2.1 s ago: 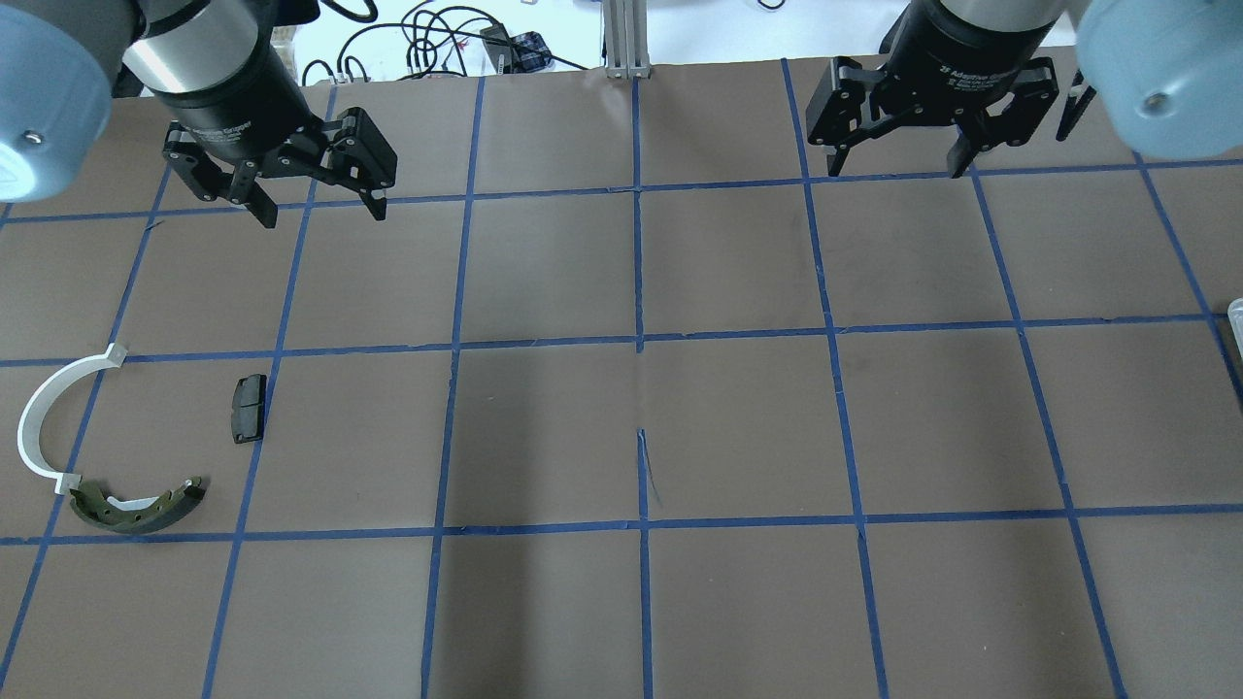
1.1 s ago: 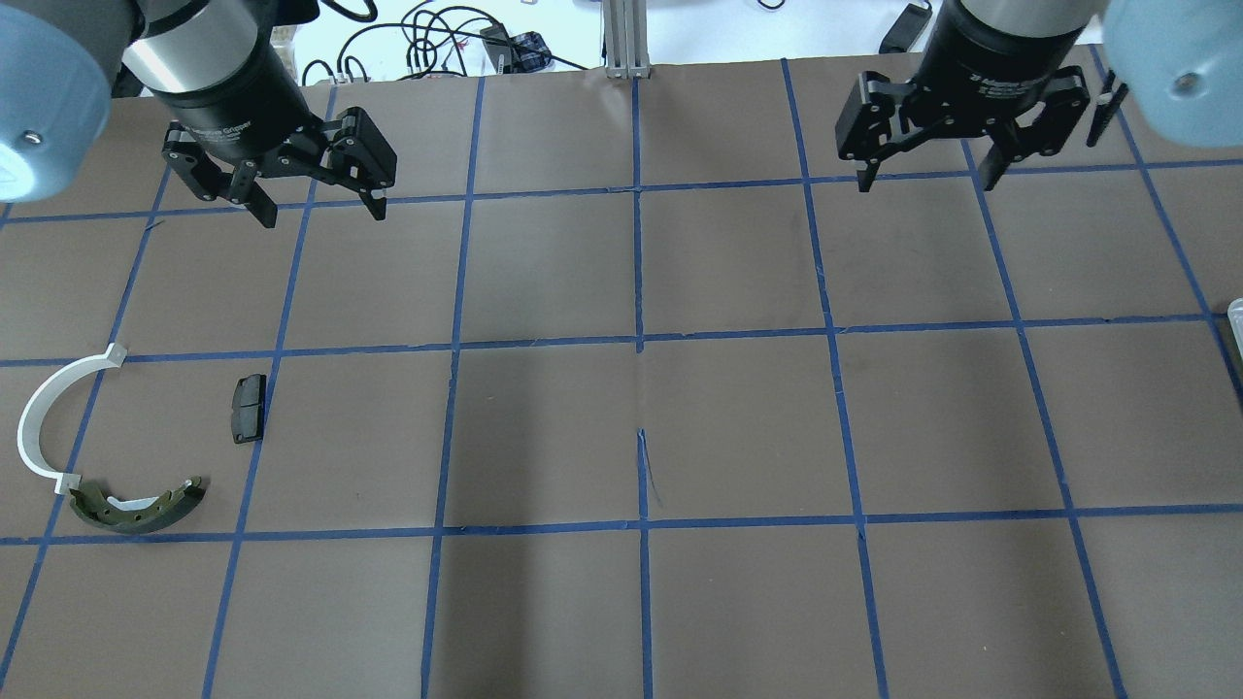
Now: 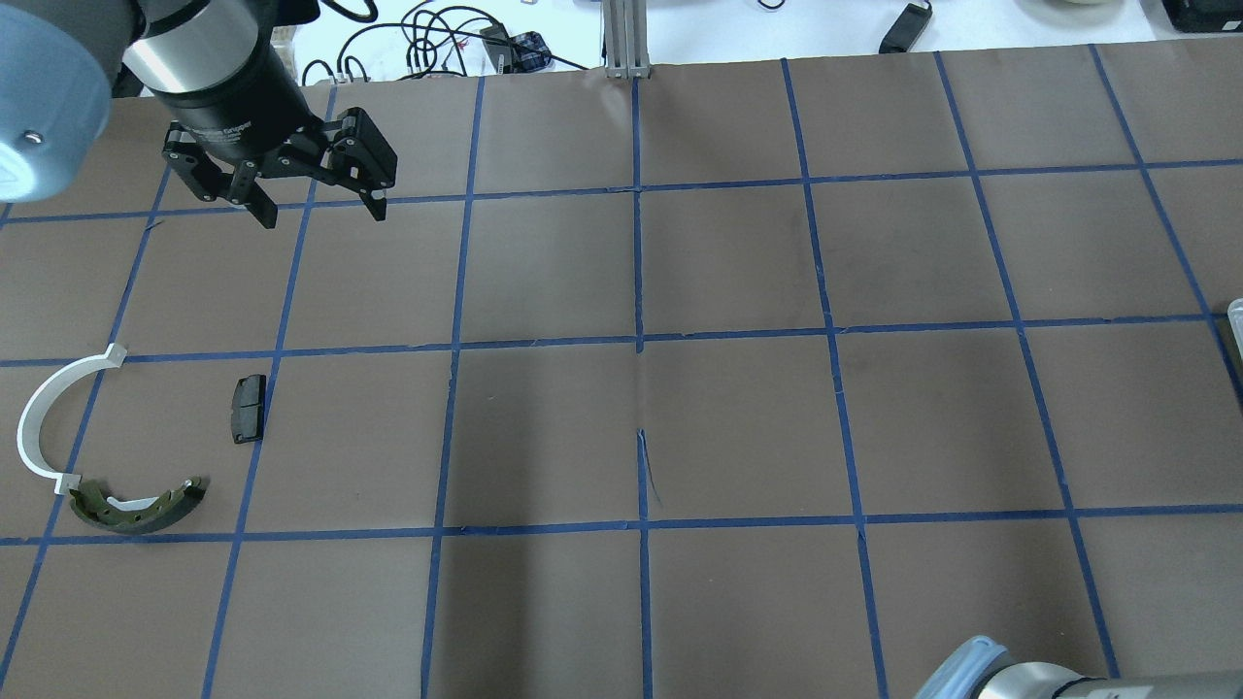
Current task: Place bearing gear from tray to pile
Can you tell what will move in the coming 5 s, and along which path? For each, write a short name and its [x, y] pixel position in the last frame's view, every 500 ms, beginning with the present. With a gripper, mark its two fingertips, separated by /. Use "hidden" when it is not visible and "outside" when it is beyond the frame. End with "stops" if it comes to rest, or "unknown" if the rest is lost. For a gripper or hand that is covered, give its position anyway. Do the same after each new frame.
small black bearing gear: hidden hidden hidden hidden hidden hidden hidden hidden [926, 349] [718, 342] [627, 349]
robot's right gripper: outside outside outside outside outside outside outside [1185, 380]/[1192, 372] [912, 342]/[923, 339] [697, 332]/[708, 333] [623, 344]/[638, 346]

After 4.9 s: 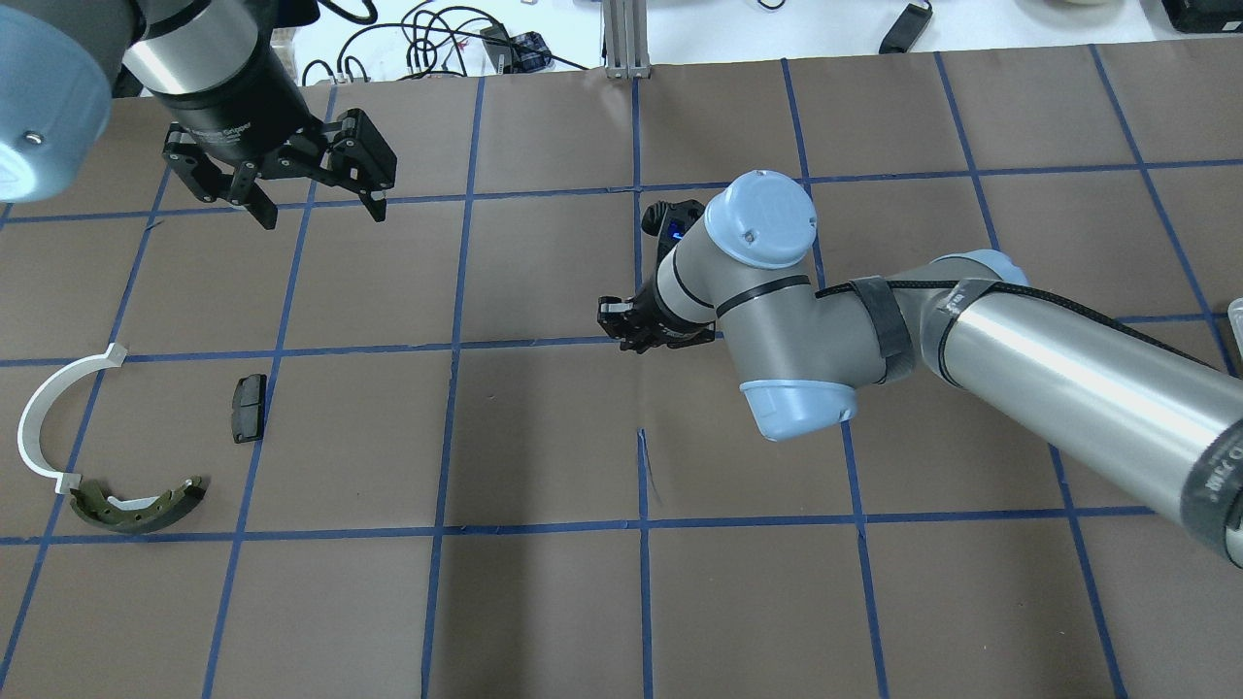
small black bearing gear: [629, 346] [616, 371] [616, 371] [616, 371] [616, 371] [616, 371] [616, 371] [616, 371] [582, 360] [525, 341] [418, 330]
robot's left gripper: [279, 221]/[379, 214] [279, 221]/[378, 213] [308, 223]/[404, 213] [486, 271]/[571, 264] [578, 356]/[649, 343] [585, 383]/[652, 371] [582, 374]/[648, 362] [587, 376]/[643, 367] [597, 377]/[631, 372] [574, 355]/[592, 352] [414, 329]/[432, 330]
robot's right gripper: [625, 343]/[638, 346] [669, 326]/[722, 330] [924, 303]/[1006, 285] [1194, 316]/outside outside outside outside outside outside outside outside

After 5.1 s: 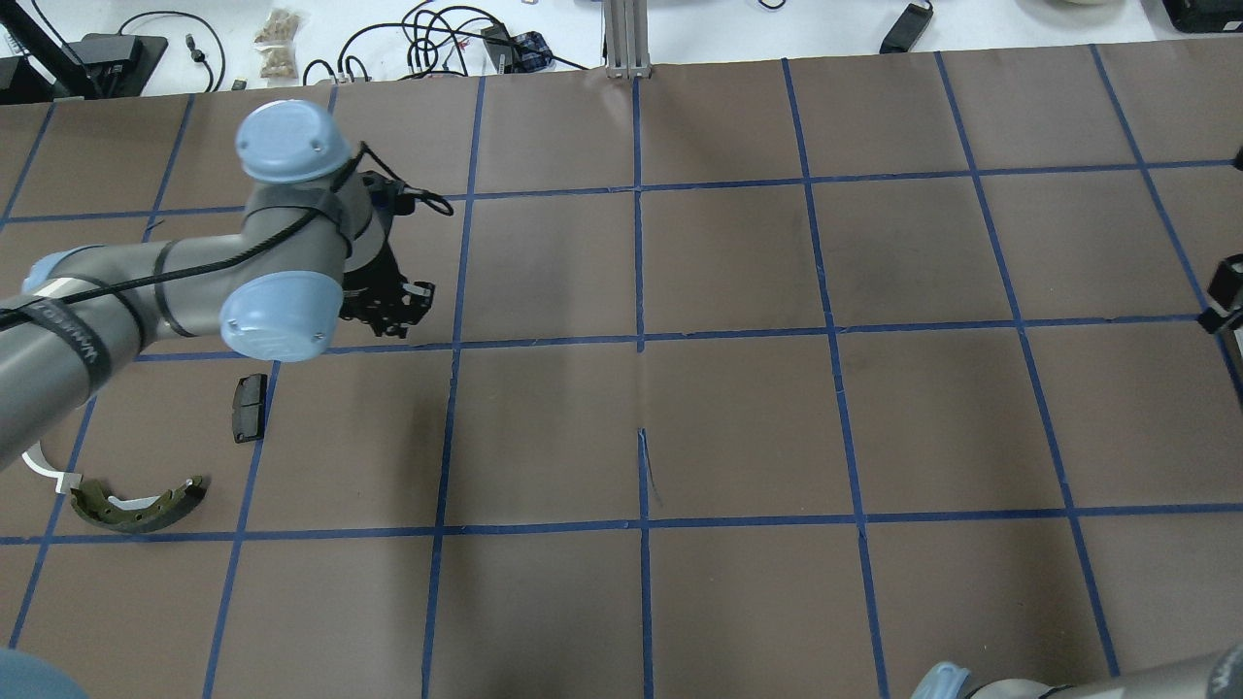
small black bearing gear: [390, 330] [232, 354] [189, 377] [194, 377] [194, 377] [194, 377] hidden hidden hidden hidden hidden
small black bearing gear: [1210, 322] [952, 312] [736, 322] [658, 347] stops
robot's left gripper: [385, 330]/[403, 331] [216, 354]/[233, 357] [180, 376]/[196, 379] [159, 346]/[205, 353] [189, 286]/[255, 293] [343, 274]/[414, 273] [526, 317]/[597, 304] [616, 348]/[682, 333] [634, 364]/[695, 352] [643, 347]/[693, 337] [638, 349]/[684, 342]
robot's right gripper: [1212, 325]/[1231, 322] [936, 311]/[958, 313] [724, 322]/[743, 328] [657, 341]/[679, 350] [675, 288]/[739, 314] [804, 245]/[882, 256] [828, 169]/[921, 175] [827, 188]/[920, 188] [847, 196]/[948, 192] stops

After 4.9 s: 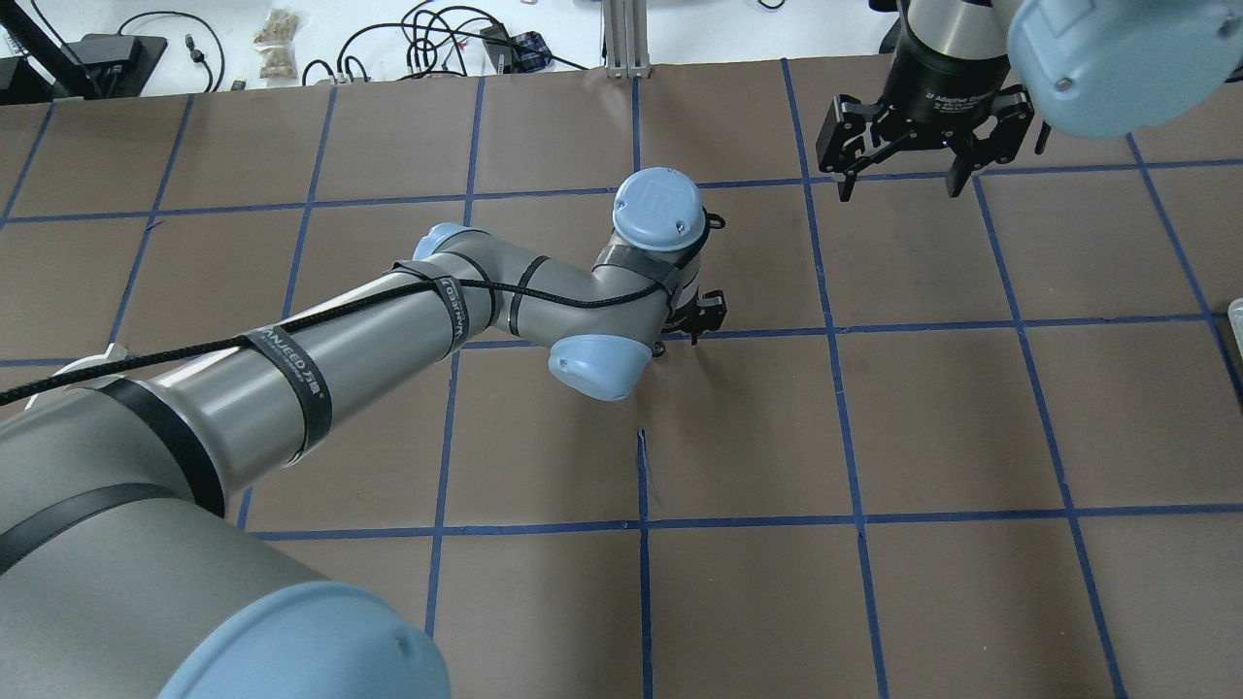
small black bearing gear: [656, 348] [636, 332] [600, 317] [384, 303] [241, 324] [163, 354] [166, 365] [169, 375] stops
robot's left gripper: [638, 349]/[685, 342] [649, 341]/[665, 339] [557, 300]/[575, 299] [373, 303]/[390, 305] [219, 325]/[236, 328] [155, 351]/[171, 355] [153, 365]/[168, 369] [150, 373]/[177, 379] [169, 342]/[213, 351] [257, 251]/[324, 254] [313, 238]/[404, 239]

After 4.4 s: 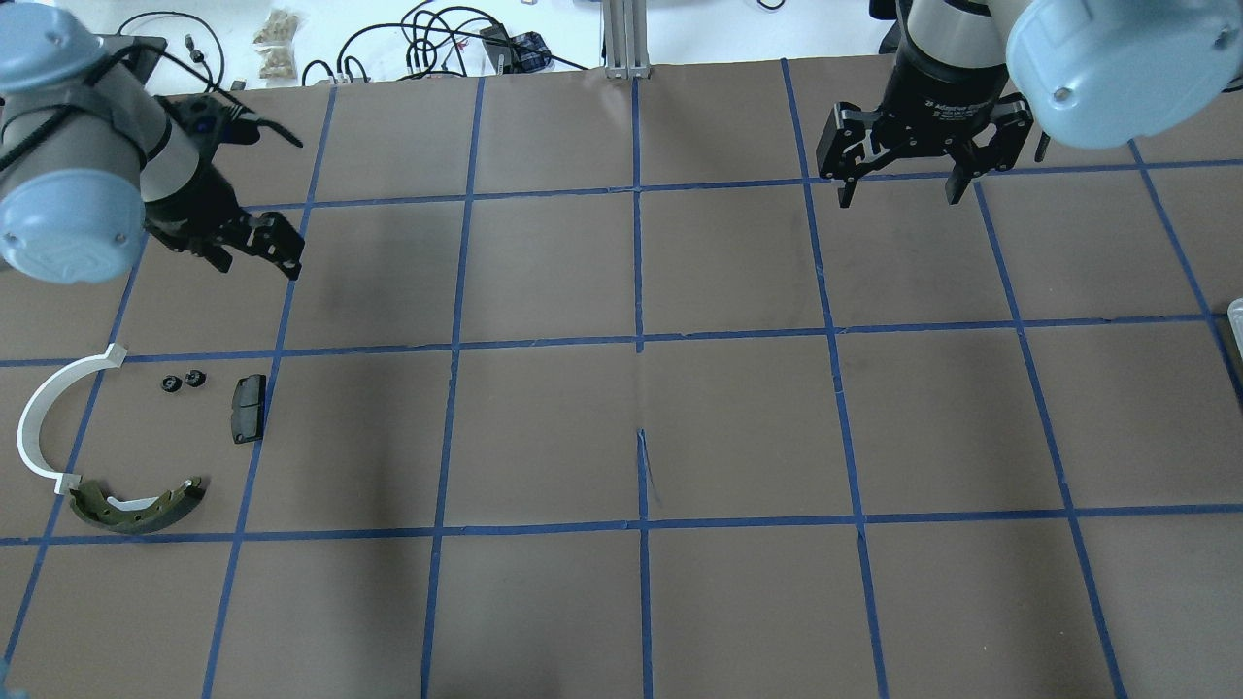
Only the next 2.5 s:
robot's left gripper: [233, 268]/[296, 274] [316, 242]/[404, 243] [294, 214]/[392, 215] [275, 206]/[375, 202] stops

